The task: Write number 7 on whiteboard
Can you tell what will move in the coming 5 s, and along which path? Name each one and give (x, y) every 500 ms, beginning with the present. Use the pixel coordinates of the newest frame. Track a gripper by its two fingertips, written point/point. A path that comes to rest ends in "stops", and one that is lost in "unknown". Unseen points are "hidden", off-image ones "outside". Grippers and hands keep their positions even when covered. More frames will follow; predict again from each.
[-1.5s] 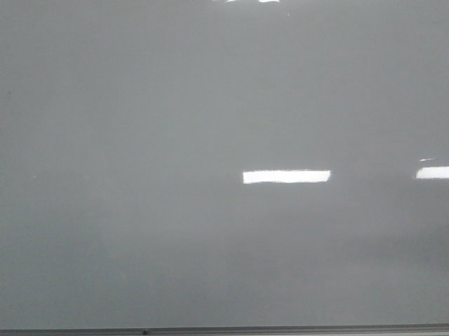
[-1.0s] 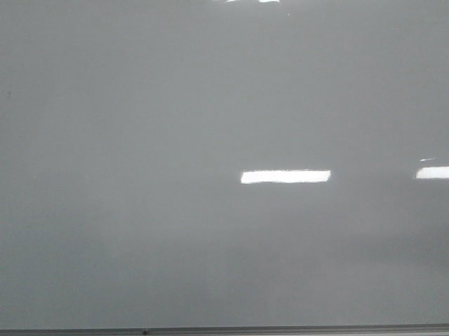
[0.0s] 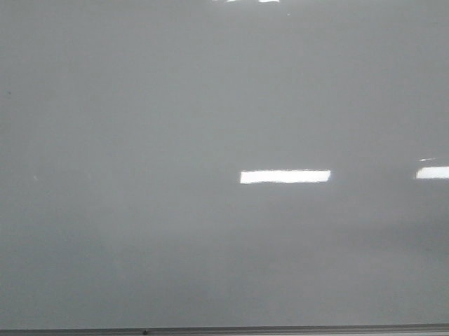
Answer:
black whiteboard marker: hidden hidden hidden hidden hidden hidden hidden hidden (26, 14) (79, 17) (92, 18)

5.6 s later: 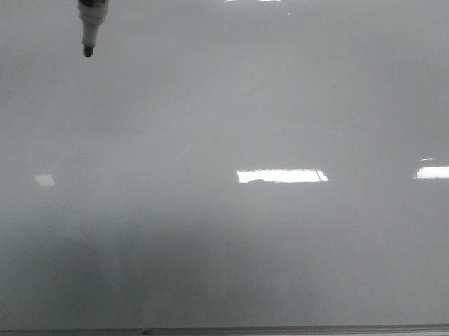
black whiteboard marker: (92, 18) (76, 12) (215, 13) (298, 50) (246, 57) (193, 61) (174, 65) (230, 68) (242, 112) (209, 174) (93, 111)
robot's right gripper: outside outside outside (343, 13)/(359, 19) (286, 13)/(301, 20) (177, 22)/(193, 26) (173, 26)/(188, 30) (265, 28)/(280, 31) (251, 79)/(265, 81) (217, 152)/(232, 152) (93, 12)/(117, 22)

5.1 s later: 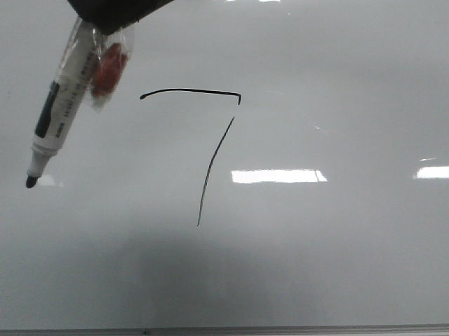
black whiteboard marker: (67, 92) (23, 84) (14, 74) hidden hidden hidden hidden hidden hidden hidden hidden
robot's left gripper: outside outside (12, 94)/(8, 107) (14, 92)/(12, 98) outside outside outside outside outside outside outside
robot's right gripper: outside/(110, 7) outside outside outside outside outside outside outside outside outside outside

